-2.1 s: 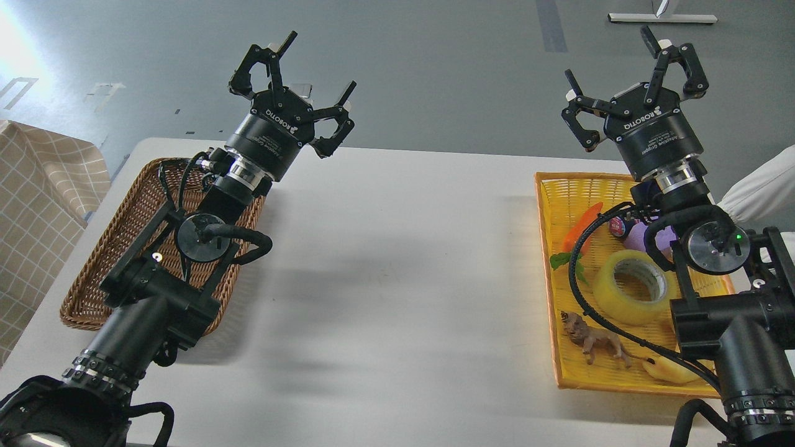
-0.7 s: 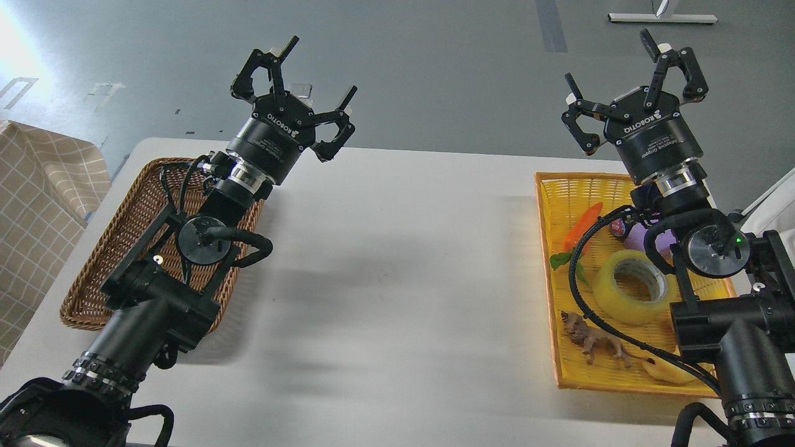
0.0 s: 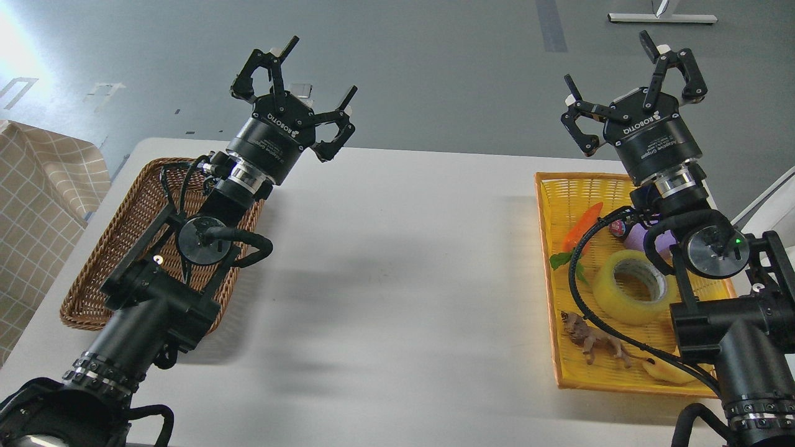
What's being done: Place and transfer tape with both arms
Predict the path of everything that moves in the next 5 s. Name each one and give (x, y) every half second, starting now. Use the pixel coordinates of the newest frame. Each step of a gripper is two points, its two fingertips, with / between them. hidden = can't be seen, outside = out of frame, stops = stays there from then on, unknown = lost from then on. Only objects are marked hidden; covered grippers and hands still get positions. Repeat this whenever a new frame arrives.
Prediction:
robot's right gripper: (644, 34)/(574, 72) (642, 37)/(573, 75) (640, 37)/(571, 76) (639, 38)/(570, 77) (638, 39)/(569, 78) (639, 38)/(571, 77) (637, 39)/(569, 78) (591, 50)/(536, 101) (575, 54)/(559, 117) (602, 123)/(629, 159) (663, 189)/(709, 214)

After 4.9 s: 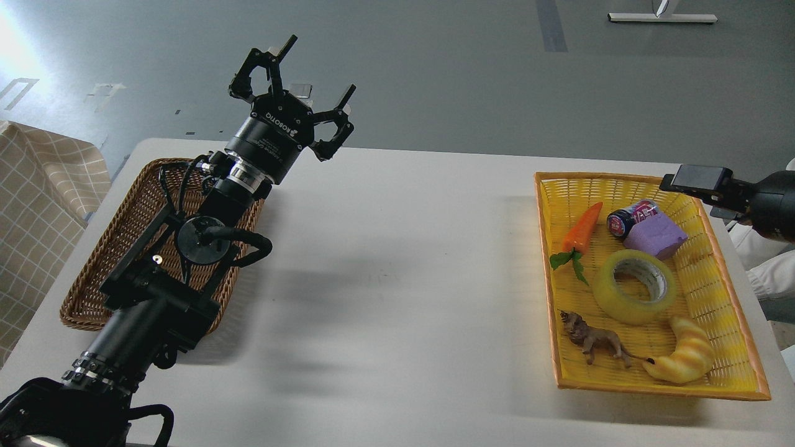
yellow tape roll: (635, 287) (635, 287) (635, 287) (635, 287) (635, 287) (635, 286) (633, 274) (631, 261) (625, 203) (522, 148) (444, 157)
robot's right gripper: (663, 182)/(708, 208) (668, 211)/(718, 231) (669, 240)/(721, 256) (649, 268)/(696, 277) (651, 274)/(691, 281) (645, 281)/(676, 286) (657, 289)/(670, 291) (658, 274)/(658, 274) (652, 209)/(652, 209) (545, 143)/(546, 143) (466, 153)/(467, 153)

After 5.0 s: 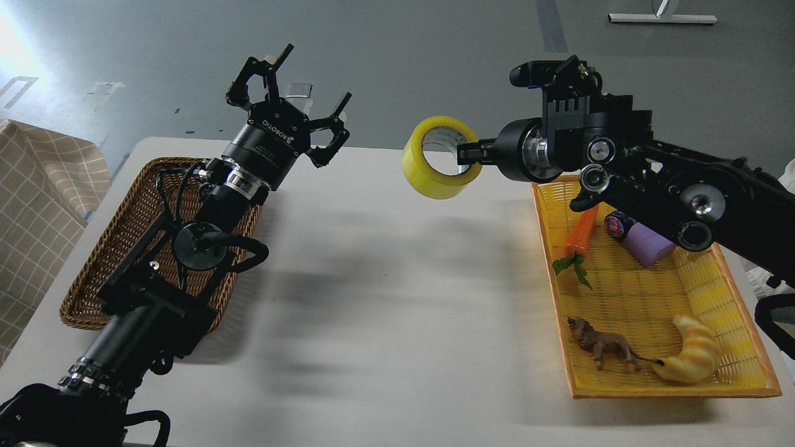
yellow tape roll: (442, 158) (412, 205) (409, 231) (413, 241) (415, 247) (416, 254) stops
robot's left gripper: (289, 49)/(342, 92) (289, 50)/(342, 93) (289, 51)/(343, 94) (290, 52)/(343, 94) (291, 53)/(344, 95) (291, 53)/(344, 96) (293, 53)/(345, 96) (295, 58)/(346, 101) (295, 59)/(345, 103) (303, 63)/(351, 108) (302, 55)/(351, 102)
robot's right gripper: (465, 154)/(466, 154) (429, 202)/(430, 202) (427, 226)/(430, 226) (435, 241)/(439, 240) (434, 249)/(447, 247) (423, 251)/(456, 244) (386, 219)/(434, 215) (444, 118)/(483, 144) outside/(547, 14) outside outside/(654, 19)

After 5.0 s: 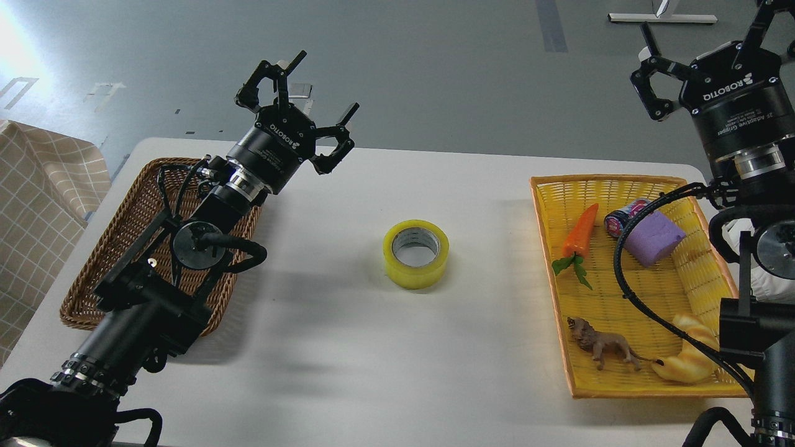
robot's left gripper: (302, 55)/(351, 102) (299, 41)/(347, 91) (346, 42)/(365, 98) (371, 77)/(354, 116) (384, 148)/(342, 146) (368, 181)/(324, 160) (418, 197)/(375, 172) (420, 210)/(377, 189) (417, 238)/(376, 218) (409, 243)/(381, 230) (391, 237)/(391, 237)
robot's right gripper: outside/(654, 20) (744, 12)/(652, 52) (738, 59)/(653, 92) (738, 82)/(655, 113) (740, 106)/(659, 132) (738, 117)/(659, 142) (736, 120)/(658, 145) (736, 121)/(657, 146) (735, 122)/(657, 147) (733, 126)/(656, 151) (732, 128)/(655, 152)

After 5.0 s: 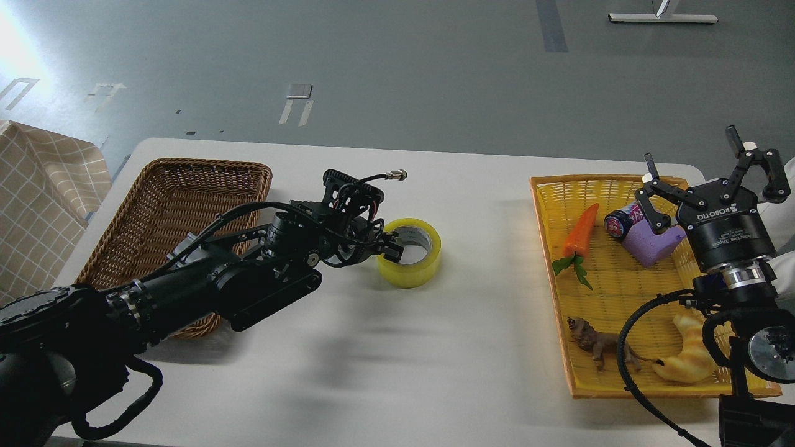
yellow tape roll: (407, 252) (364, 210) (320, 167) (258, 143) (196, 172) (183, 219) (187, 237) stops
robot's left gripper: (391, 238)/(391, 238) (390, 194)/(390, 194) (313, 141)/(313, 141) (227, 125)/(227, 125) (161, 166)/(161, 166) (160, 208)/(160, 208) (165, 226)/(161, 225) (184, 220)/(140, 218) (226, 93)/(190, 113) outside/(300, 17) outside/(314, 4)
robot's right gripper: (732, 128)/(655, 152) (731, 128)/(654, 152) (728, 127)/(652, 152) (723, 128)/(648, 153) (720, 128)/(645, 153) (720, 128)/(646, 153) (720, 128)/(645, 153) (721, 128)/(646, 153) (720, 128)/(645, 153) (709, 101)/(633, 130) (651, 60)/(582, 99)

